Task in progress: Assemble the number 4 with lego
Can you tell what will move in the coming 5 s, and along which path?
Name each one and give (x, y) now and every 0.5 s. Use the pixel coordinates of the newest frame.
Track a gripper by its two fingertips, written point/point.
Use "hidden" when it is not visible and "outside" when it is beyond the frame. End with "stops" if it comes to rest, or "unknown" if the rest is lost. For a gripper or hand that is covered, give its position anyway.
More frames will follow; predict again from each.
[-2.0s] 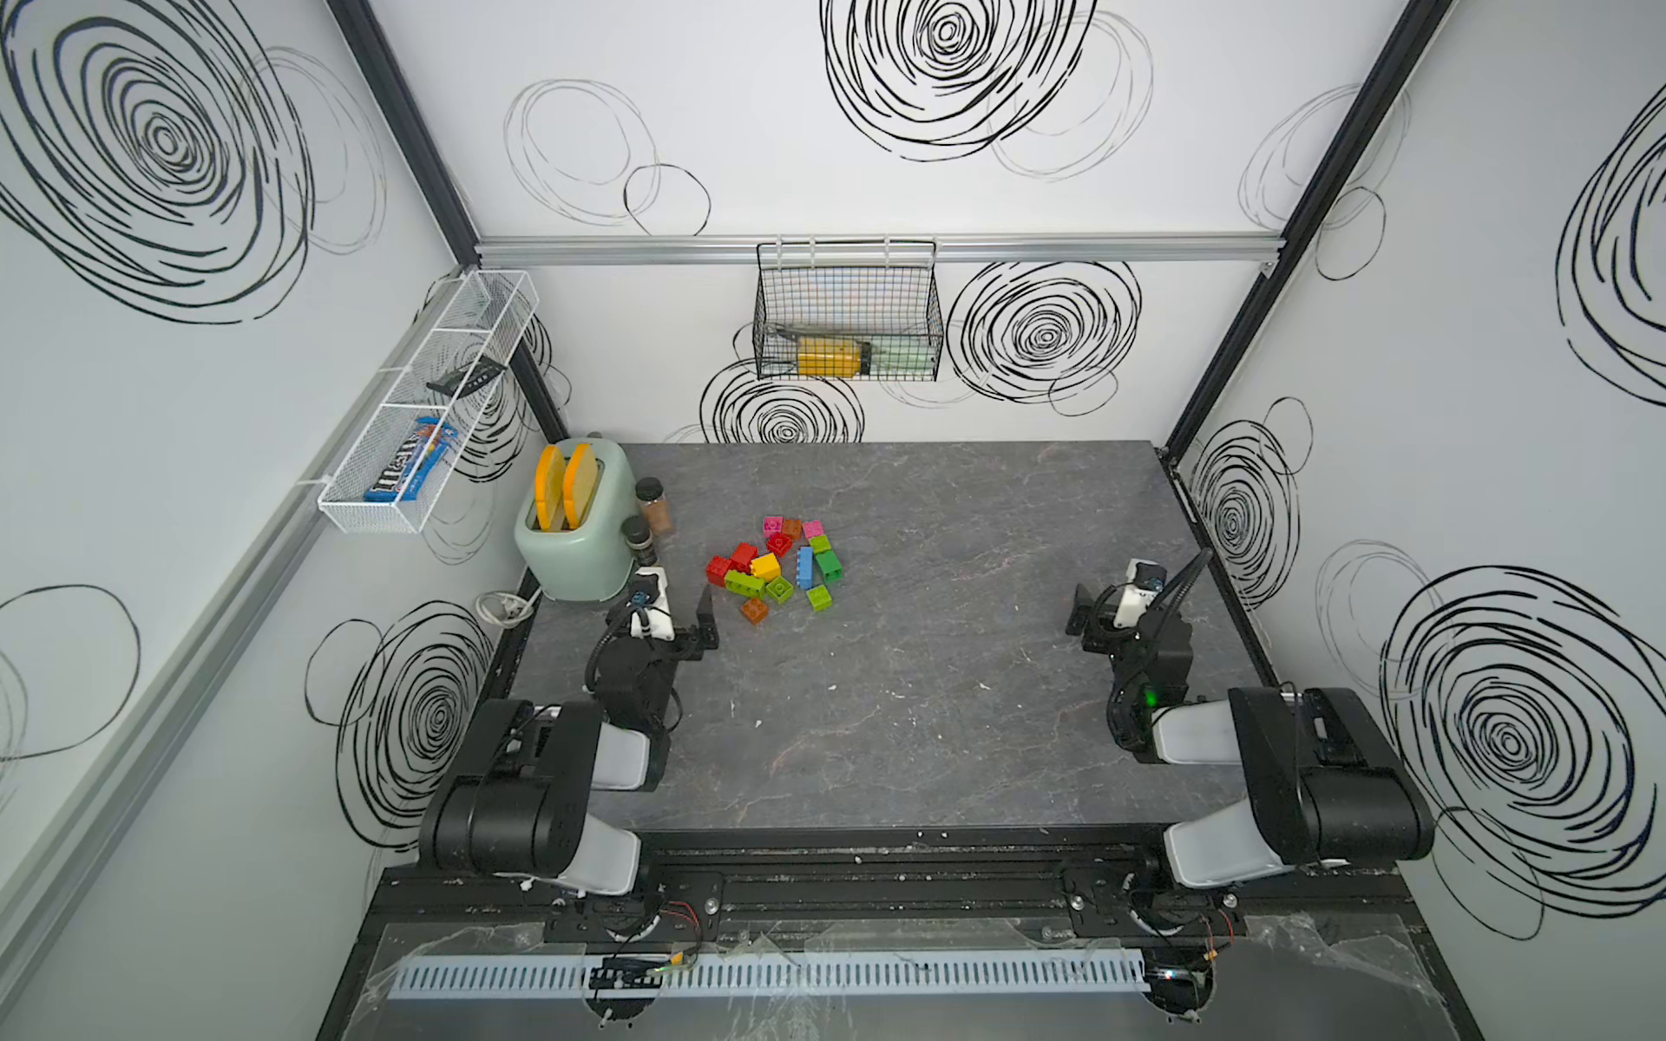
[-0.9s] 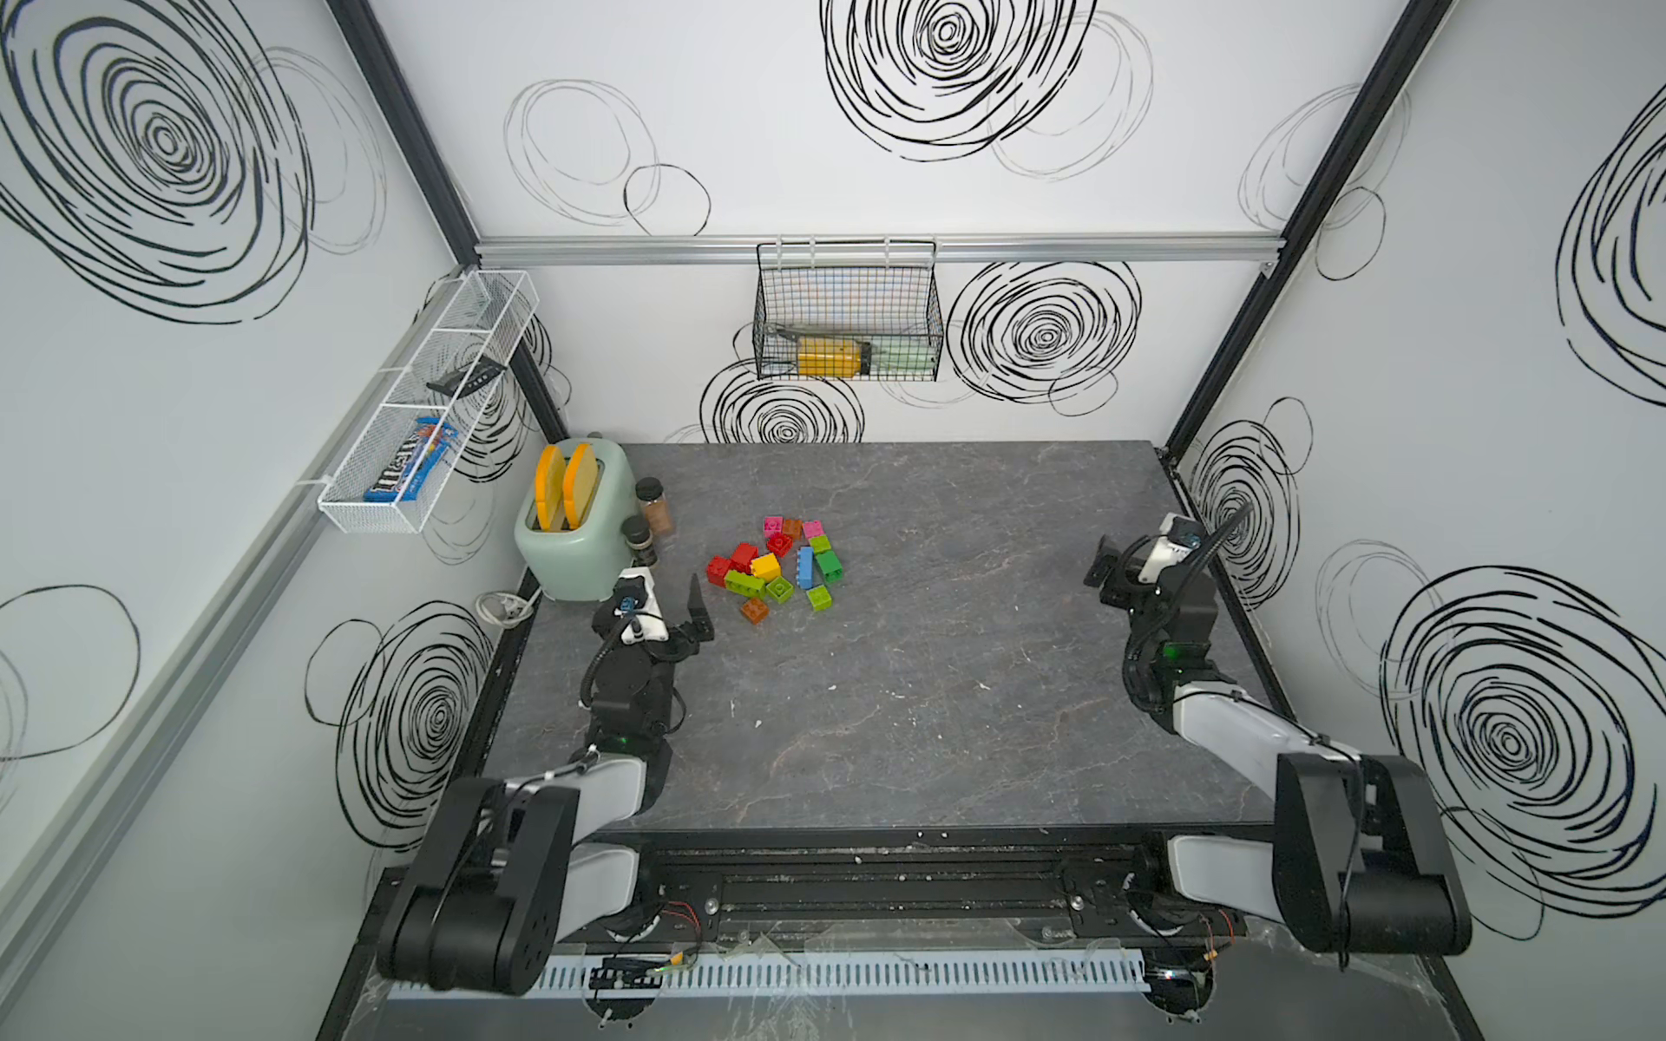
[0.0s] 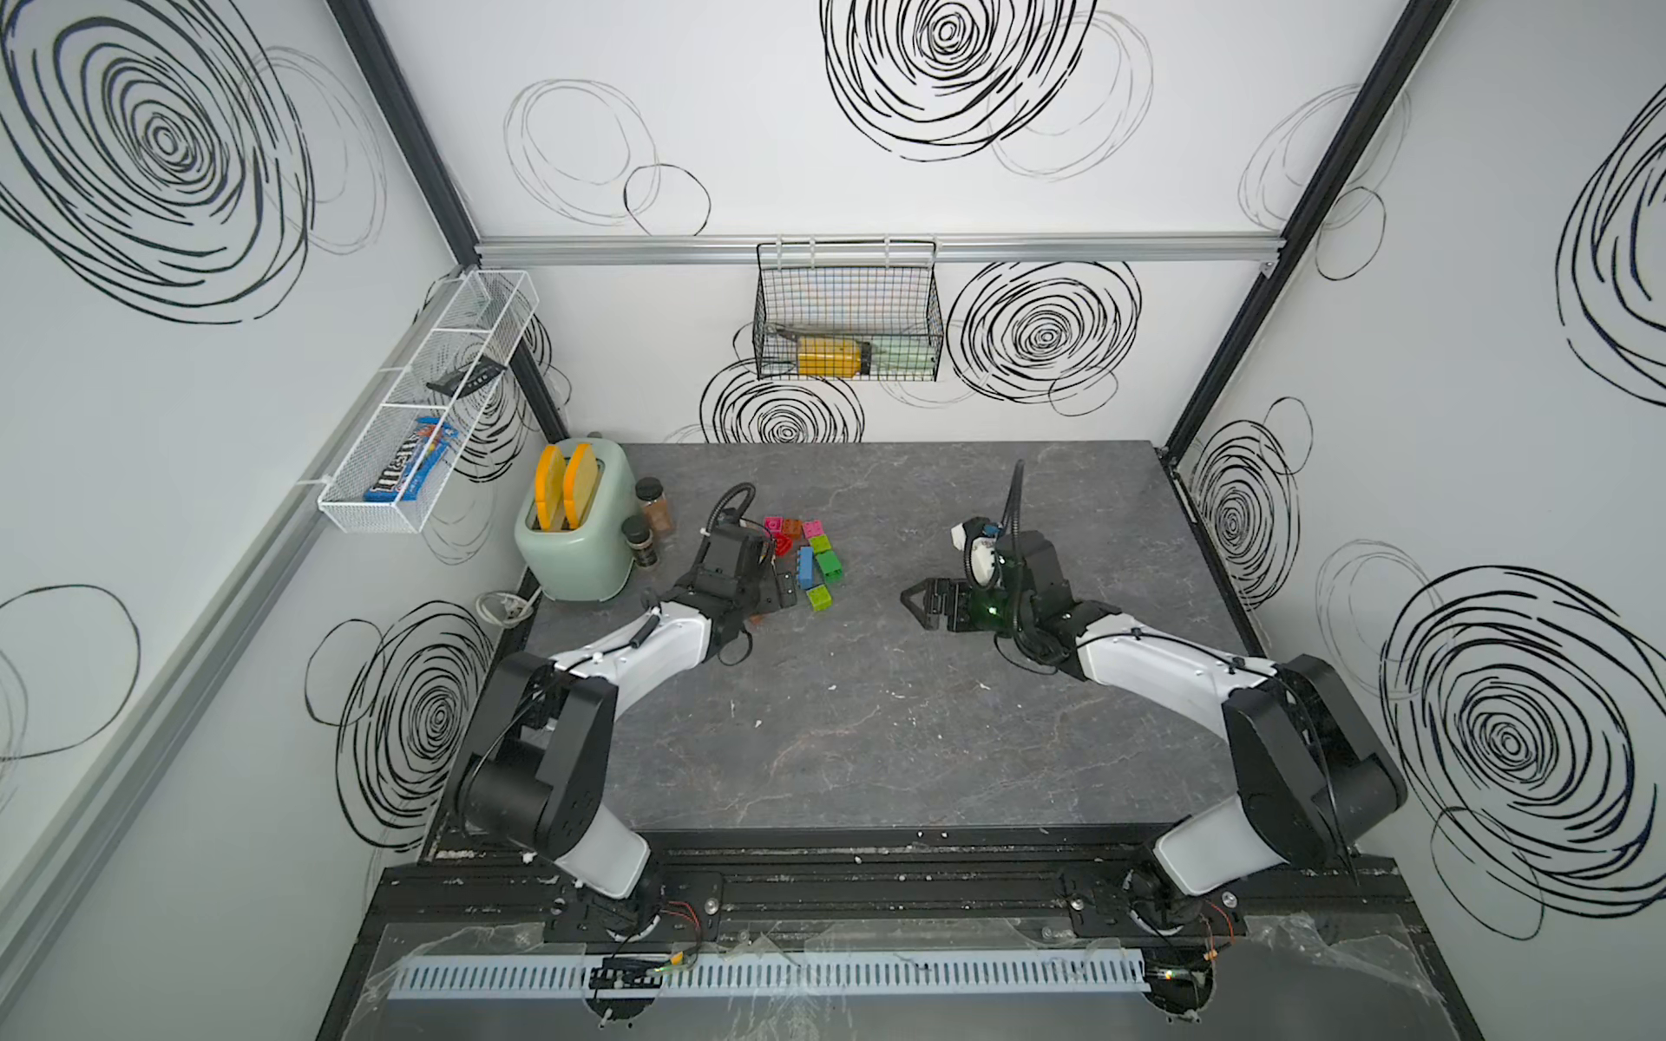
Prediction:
orange lego brick: hidden (755, 609) hidden hidden hidden hidden (833, 643) hidden (833, 643) (833, 643) hidden
left gripper: (778, 562)/(791, 596) (771, 535)/(797, 546) (760, 579)/(785, 603) (753, 599)/(775, 617) (765, 601)/(784, 617) (824, 626)/(844, 644) (807, 591)/(820, 622) (716, 573)/(745, 606) (714, 577)/(740, 611) (711, 578)/(739, 612) (756, 582)/(777, 618)
right gripper: (903, 599)/(929, 625) (907, 585)/(929, 616) (908, 586)/(929, 617) (908, 588)/(929, 619) (908, 588)/(929, 619) (904, 596)/(925, 624) (875, 612)/(901, 638) (817, 651)/(851, 671) (824, 644)/(856, 661) (827, 641)/(854, 656) (824, 594)/(848, 612)

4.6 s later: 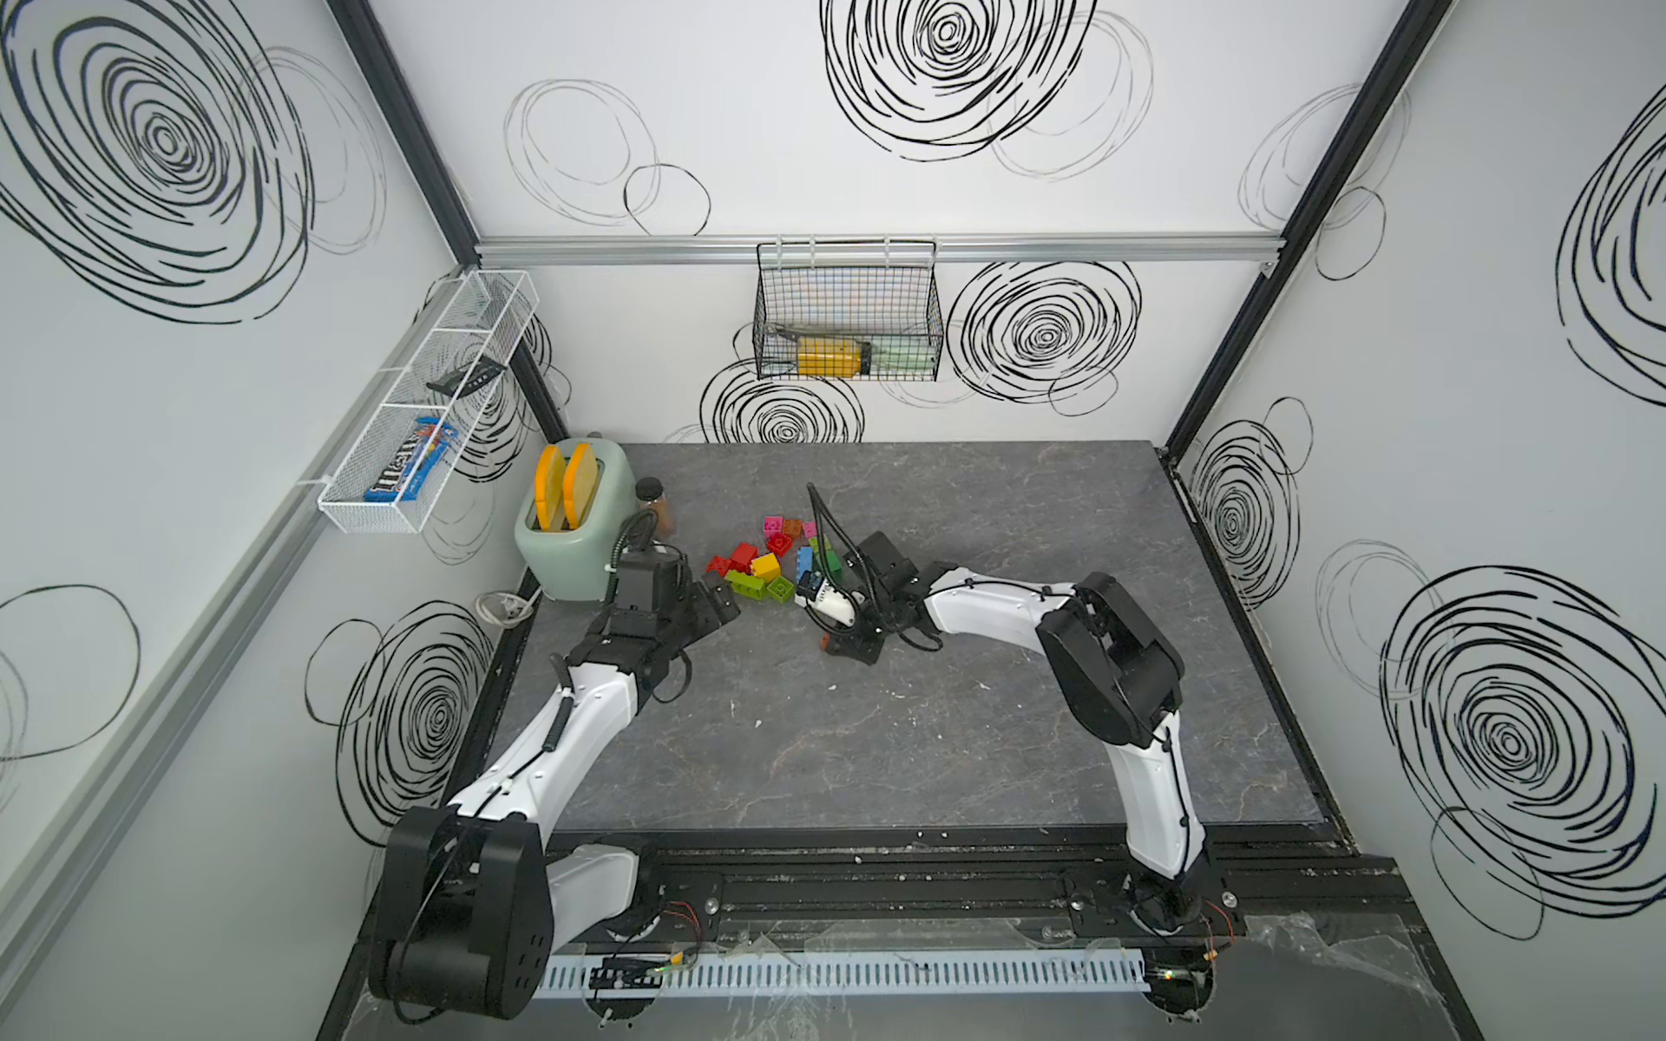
orange lego brick: (833, 643) hidden hidden hidden hidden hidden hidden hidden hidden (893, 630) (893, 630)
lime green lego brick: hidden (820, 596) hidden hidden hidden hidden hidden hidden hidden (893, 640) (893, 640)
left gripper: (711, 578)/(739, 612) (768, 583)/(786, 619) (751, 578)/(771, 612) (735, 573)/(755, 605) (732, 573)/(752, 604) (757, 586)/(774, 619) (771, 567)/(787, 603) (790, 535)/(805, 574) (800, 528)/(816, 564) (823, 515)/(836, 547) (776, 487)/(794, 494)
right gripper: (828, 640)/(854, 656) (823, 583)/(846, 601) (816, 590)/(837, 607) (808, 597)/(827, 613) (804, 601)/(823, 617) (802, 603)/(823, 617) (862, 629)/(883, 638) (877, 654)/(902, 659) (892, 629)/(906, 652) (921, 599)/(929, 632) (929, 591)/(937, 627)

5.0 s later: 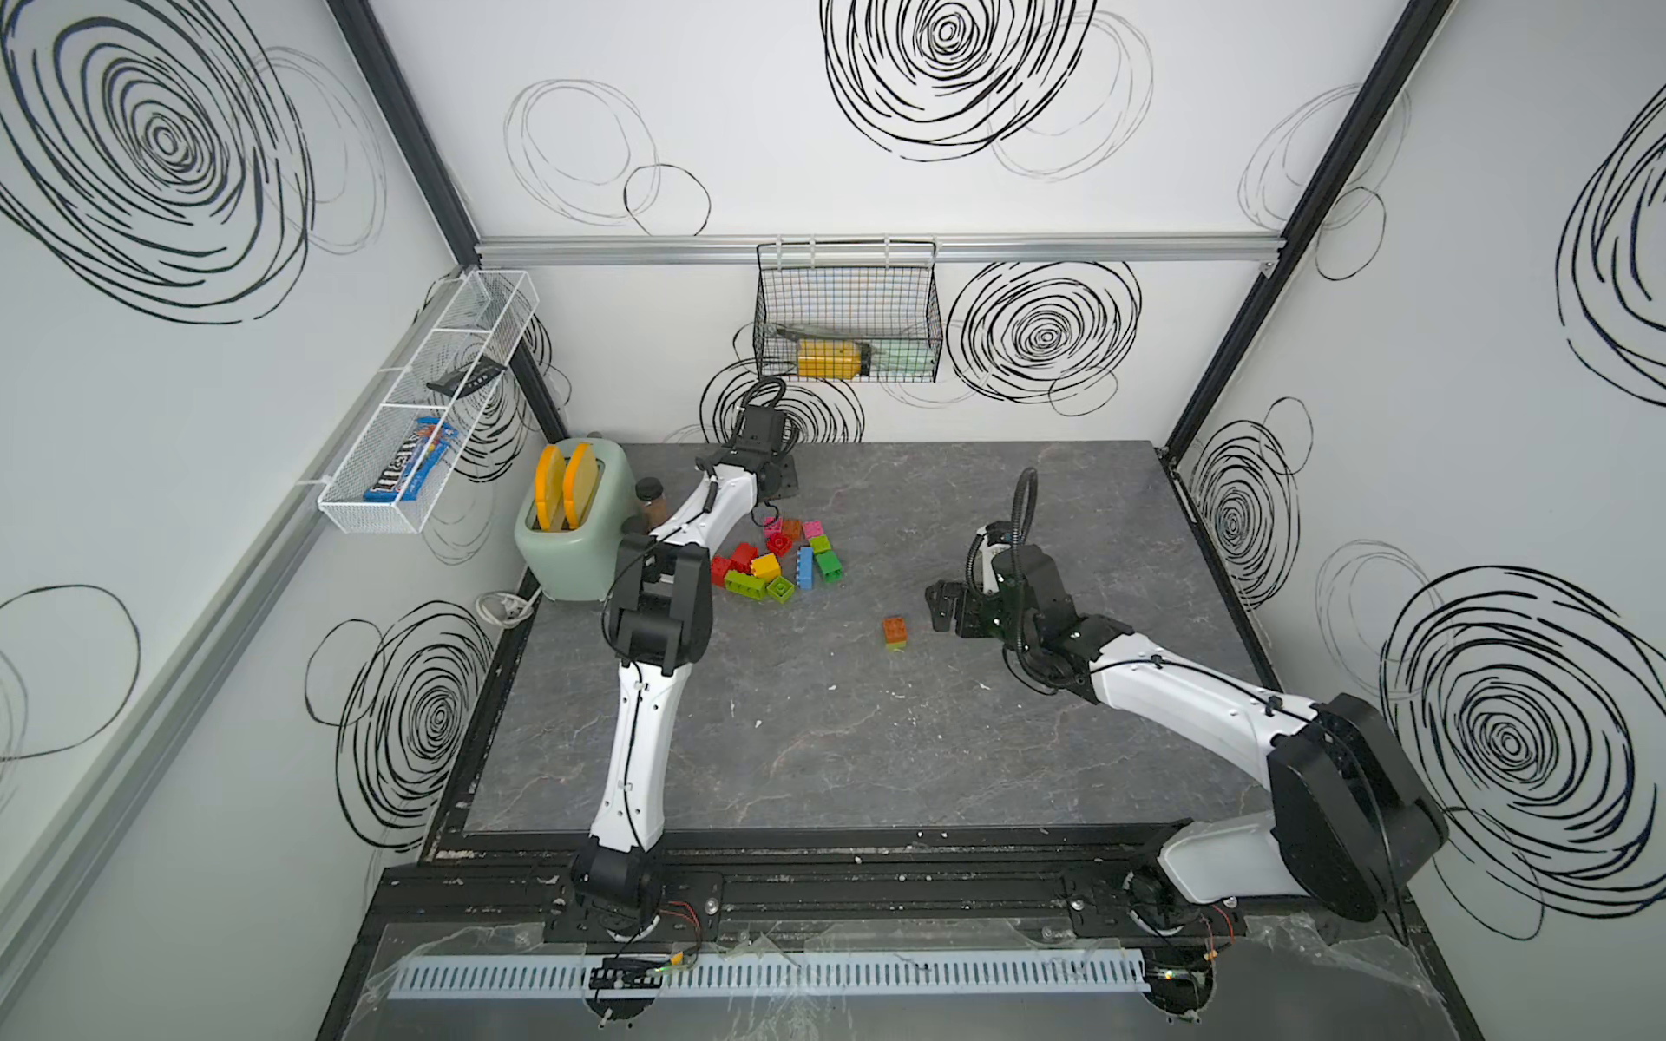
orange lego brick: (791, 526) (791, 526) hidden (843, 583) (856, 591) (856, 591) hidden hidden hidden (916, 575) (912, 594)
long blue lego brick: (804, 565) (804, 565) (816, 574) (833, 606) (836, 617) (836, 617) (808, 626) (797, 630) (797, 630) hidden hidden
dark green lego brick: (830, 565) (830, 565) (838, 570) (856, 599) (862, 609) (862, 609) (834, 628) (823, 635) (823, 635) hidden hidden
lime green lego brick: (820, 544) (820, 544) (831, 551) (869, 583) (882, 596) (882, 596) hidden (885, 599) stops
pink lego brick: (815, 531) (815, 531) (837, 533) (864, 536) (864, 536) (864, 536) hidden hidden hidden (864, 536) (864, 536)
pink lego brick: (771, 526) (776, 531) hidden (812, 586) (812, 593) hidden (812, 593) (812, 593) (812, 593) hidden hidden
red lego brick: (781, 544) (781, 547) (794, 567) (807, 601) (804, 612) (804, 612) (789, 617) (784, 619) (784, 619) hidden hidden
left gripper: (776, 487)/(794, 494) (771, 513)/(791, 515) (808, 518)/(823, 534) (854, 547)/(862, 570) (849, 552)/(854, 580) (807, 560)/(820, 599) (796, 569)/(809, 606) (787, 569)/(801, 606) (784, 567)/(798, 604) (835, 588)/(845, 624) (874, 609)/(882, 641)
right gripper: (929, 591)/(937, 627) (932, 593)/(940, 630) (926, 597)/(938, 635) (919, 604)/(934, 640) (893, 606)/(916, 638) (872, 586)/(893, 609) (842, 600)/(865, 620) (835, 599)/(857, 615) (840, 590)/(861, 606) (878, 577)/(898, 594) (900, 590)/(918, 607)

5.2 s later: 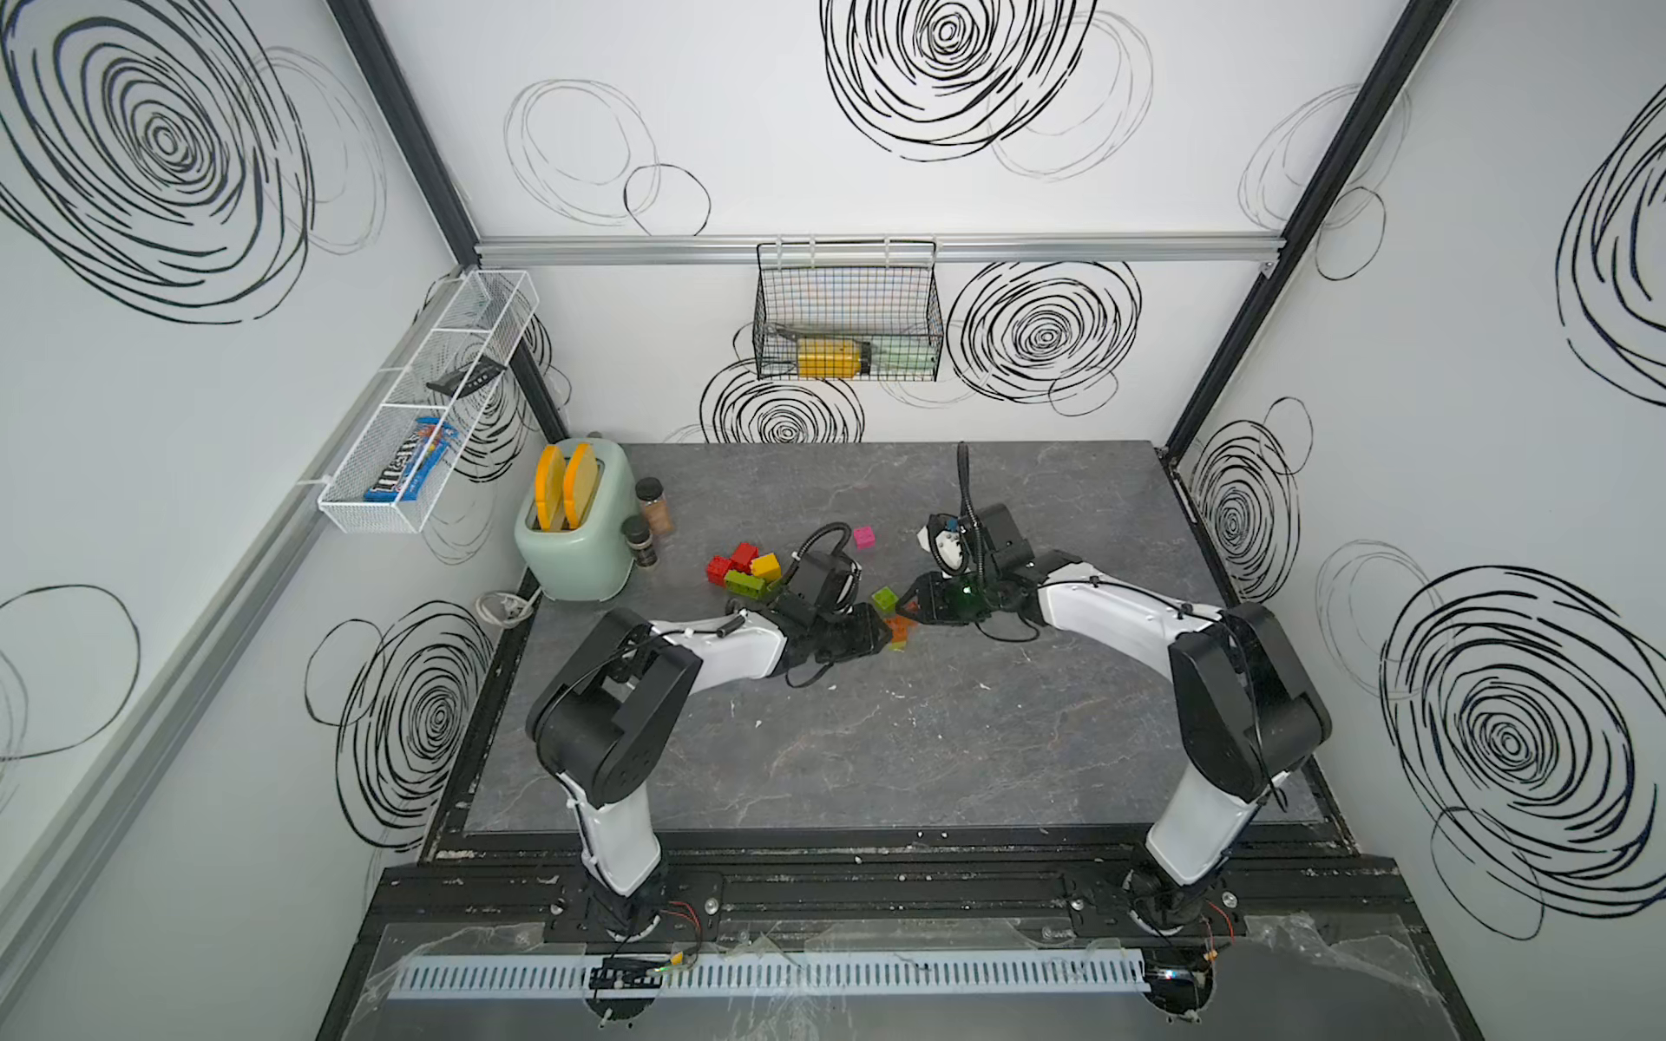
orange lego brick: (908, 606) (907, 615) (900, 604) (892, 600) (887, 607) (882, 614) (876, 616) (875, 617) hidden hidden hidden
right gripper: (898, 604)/(916, 619) (897, 611)/(915, 626) (889, 599)/(907, 615) (883, 594)/(901, 609) (879, 600)/(897, 614) (875, 606)/(893, 619) (868, 606)/(886, 619) (866, 608)/(884, 620) (860, 615)/(881, 624) (872, 631)/(892, 637) (877, 643)/(899, 648)

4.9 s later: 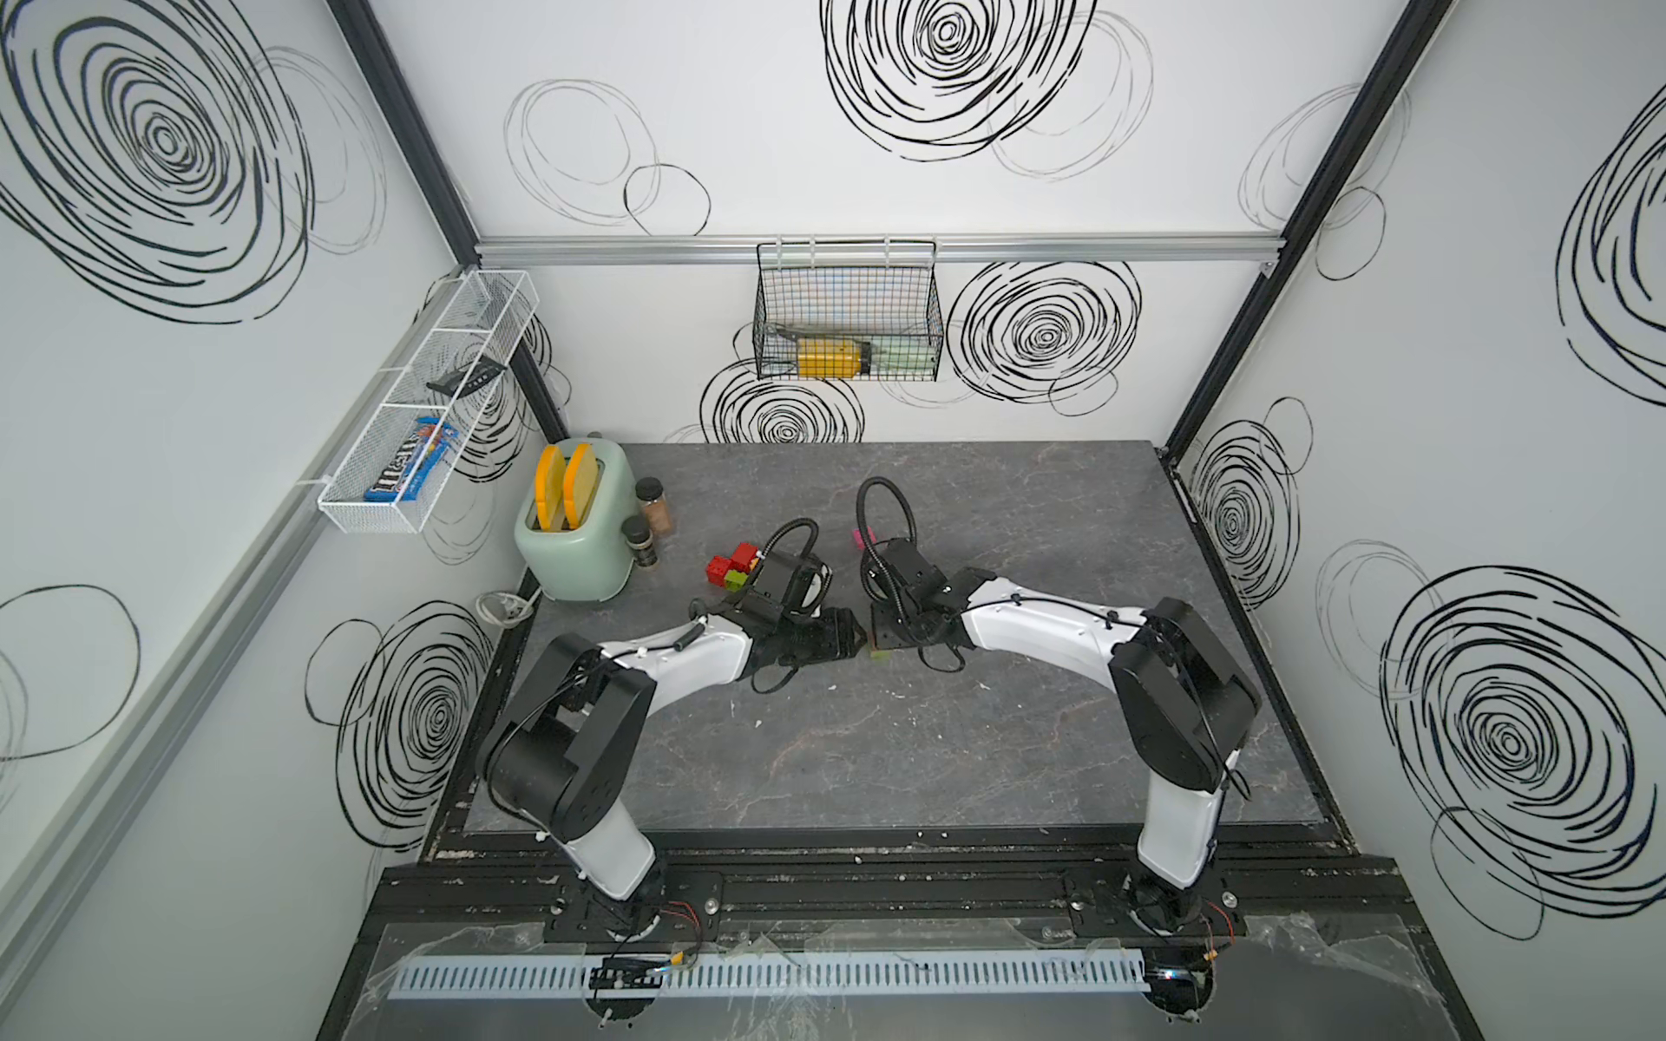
left gripper: (859, 622)/(862, 651) (825, 612)/(830, 645) (810, 614)/(812, 651) (812, 616)/(814, 651) (794, 616)/(797, 651) (800, 623)/(804, 653) (794, 624)/(802, 646) (797, 669)/(810, 684) (817, 721)/(830, 737) (837, 745)/(850, 761) (833, 737)/(848, 752)
right gripper: (875, 640)/(895, 645) (888, 656)/(911, 658) (901, 612)/(908, 651) (920, 603)/(926, 642) stops

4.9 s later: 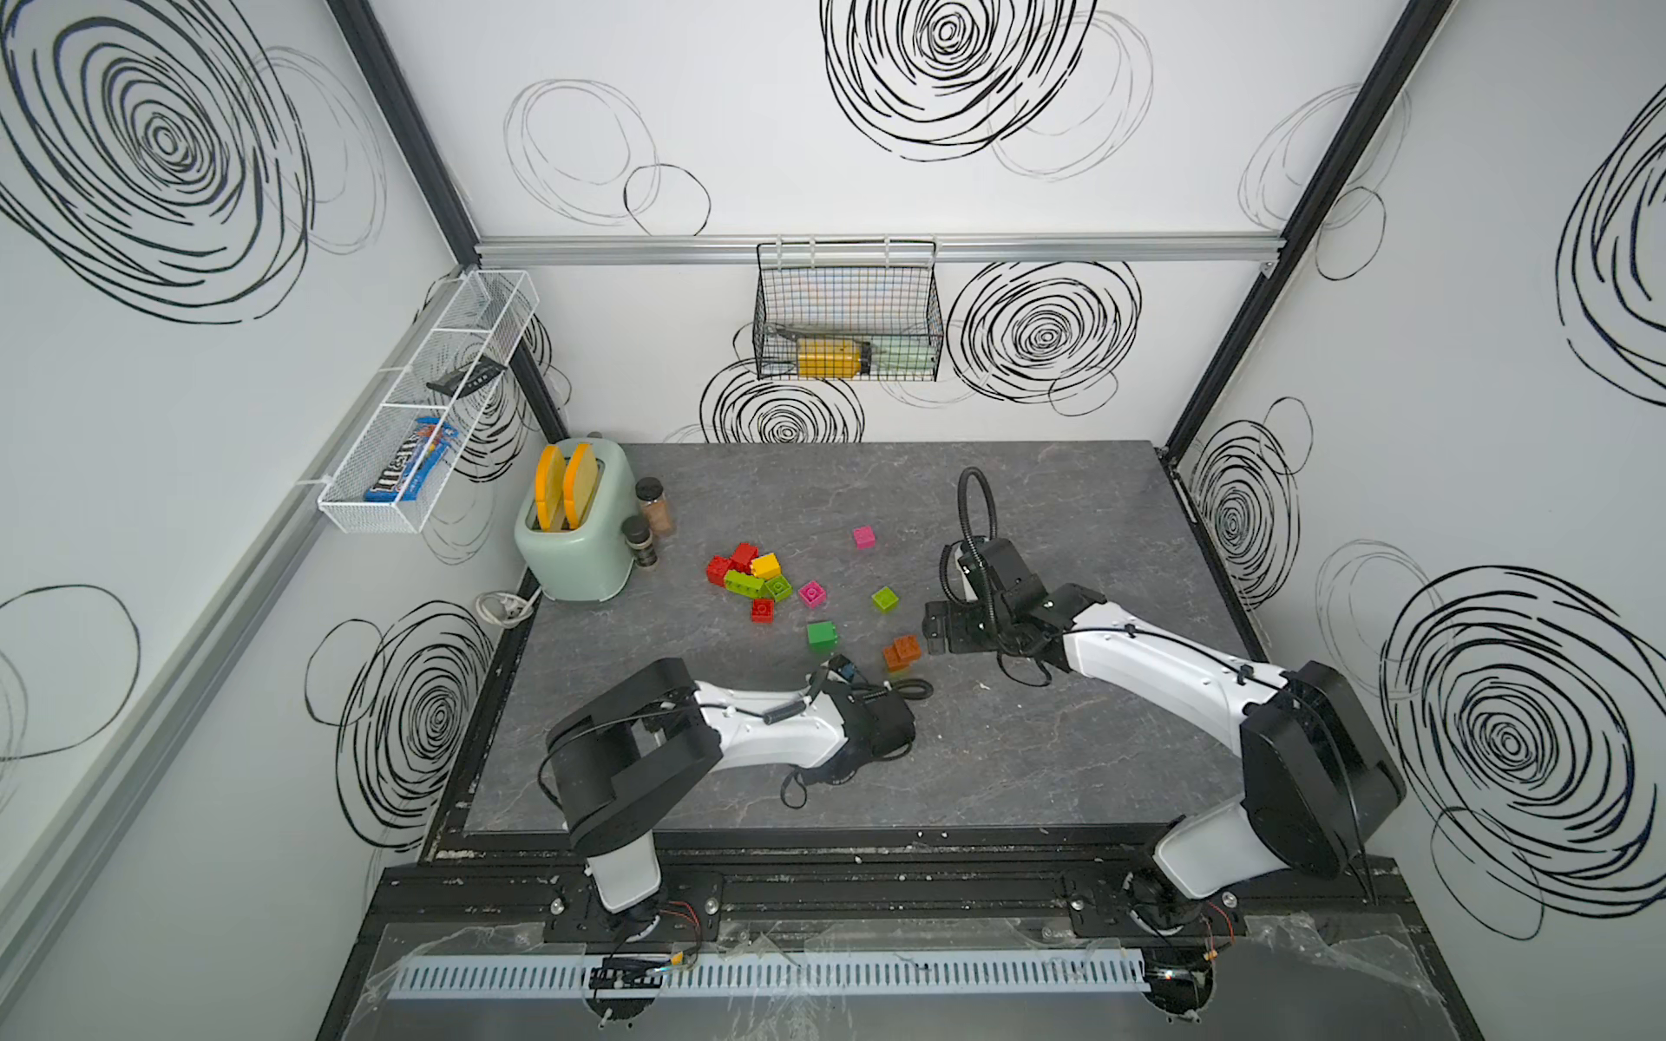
left gripper: (843, 739)/(856, 755) (794, 729)/(812, 739) (813, 744)/(832, 756) (834, 767)/(850, 780) (826, 763)/(845, 775) (815, 761)/(836, 771) (793, 766)/(813, 776) (791, 780)/(812, 788) (803, 788)/(823, 796) (820, 783)/(838, 791) (833, 694)/(850, 705)
right gripper: (924, 612)/(929, 651) (924, 612)/(929, 651) (924, 612)/(929, 651) (924, 612)/(932, 651) (924, 612)/(932, 651) (924, 612)/(932, 651) (924, 612)/(932, 651) (925, 612)/(932, 651) (932, 607)/(937, 646) (958, 583)/(963, 622) (966, 585)/(978, 624)

